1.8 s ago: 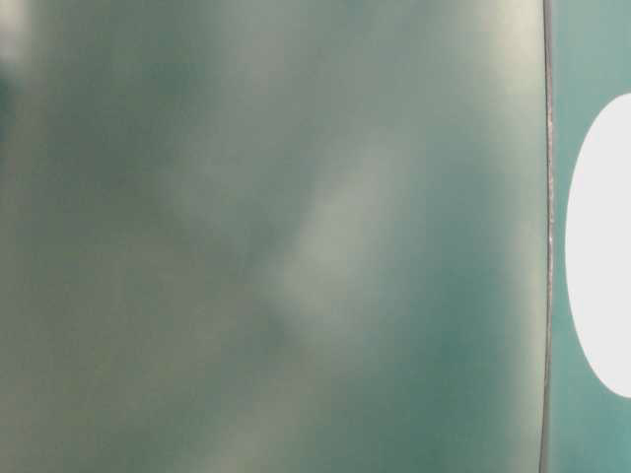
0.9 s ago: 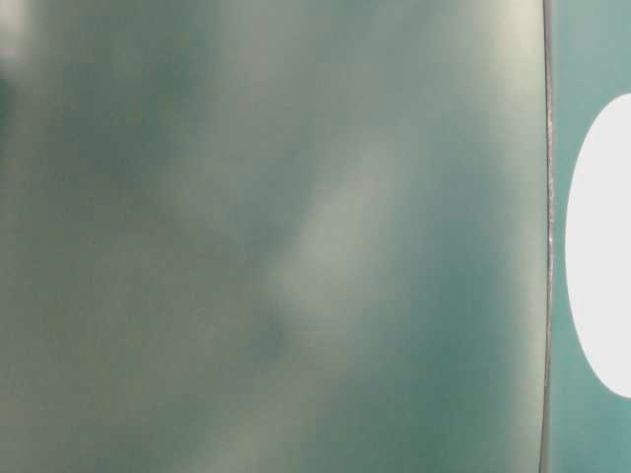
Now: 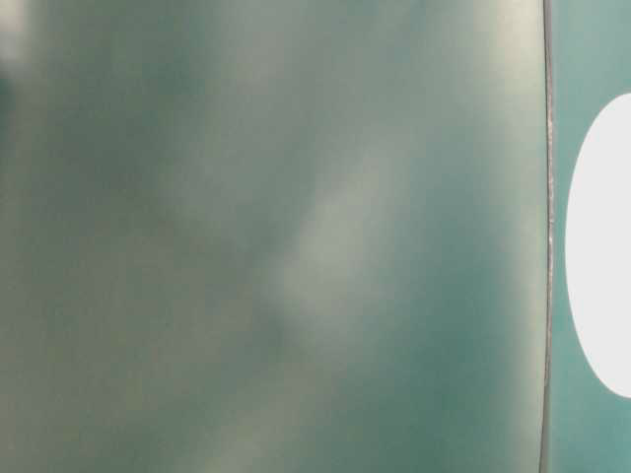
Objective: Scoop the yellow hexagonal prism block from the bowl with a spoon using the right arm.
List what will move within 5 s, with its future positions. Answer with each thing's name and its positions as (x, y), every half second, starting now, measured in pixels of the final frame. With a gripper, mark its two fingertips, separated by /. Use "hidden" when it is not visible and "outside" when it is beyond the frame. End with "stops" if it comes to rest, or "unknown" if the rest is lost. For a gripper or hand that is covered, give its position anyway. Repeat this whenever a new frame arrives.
red spoon: hidden hidden hidden hidden hidden hidden hidden hidden hidden (458, 47) (499, 90)
robot's right gripper: outside outside outside outside outside outside outside outside outside outside (448, 43)/(456, 55)

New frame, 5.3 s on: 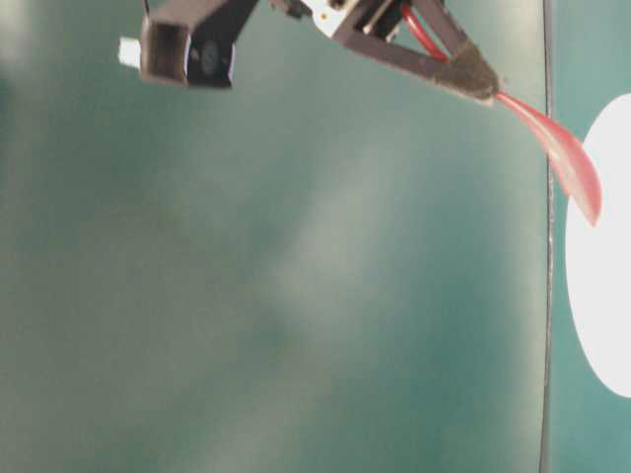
red spoon: (529, 121) (566, 127) (601, 130) (624, 132) (627, 167) (621, 214) (613, 224) (595, 203) (564, 181) (526, 175) (457, 176)
yellow hexagonal block: hidden hidden hidden hidden hidden hidden hidden hidden (589, 269) (544, 265) (468, 261)
robot's right gripper: (473, 91)/(480, 95) (522, 126)/(524, 123) (577, 115)/(571, 110) (607, 131)/(597, 124) (615, 172)/(602, 160) (591, 215)/(580, 199) (578, 227)/(569, 210) (561, 186)/(552, 174) (525, 148)/(520, 143) (498, 145)/(496, 140) (406, 135)/(415, 133)

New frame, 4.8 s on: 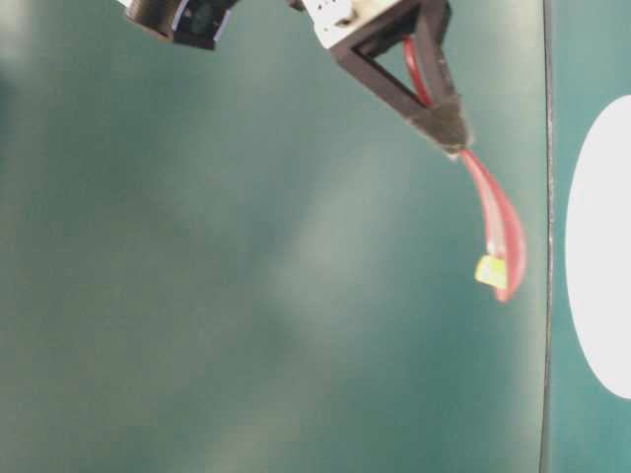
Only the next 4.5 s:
red spoon: (479, 181) (421, 166) (377, 153) (367, 155) (366, 156) (376, 153) (382, 151) stops
yellow hexagonal block: (492, 272) (427, 242) (378, 218) (369, 222) (368, 222) (379, 219) (385, 218) stops
robot's right gripper: (444, 146)/(448, 142) (342, 111)/(357, 113) (338, 105)/(355, 108) (331, 109)/(348, 112) (323, 110)/(340, 114) (336, 105)/(352, 110) stops

